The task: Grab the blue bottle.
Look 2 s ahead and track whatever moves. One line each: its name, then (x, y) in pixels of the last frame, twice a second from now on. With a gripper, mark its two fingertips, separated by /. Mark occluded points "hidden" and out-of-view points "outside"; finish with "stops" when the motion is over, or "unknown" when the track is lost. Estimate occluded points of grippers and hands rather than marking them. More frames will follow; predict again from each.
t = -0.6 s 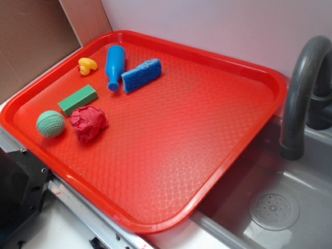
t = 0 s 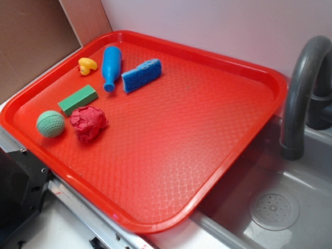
robot's right gripper: outside (11, 24)/(51, 15) (56, 41)/(94, 29) (77, 56)/(112, 46) (93, 67)/(126, 59)

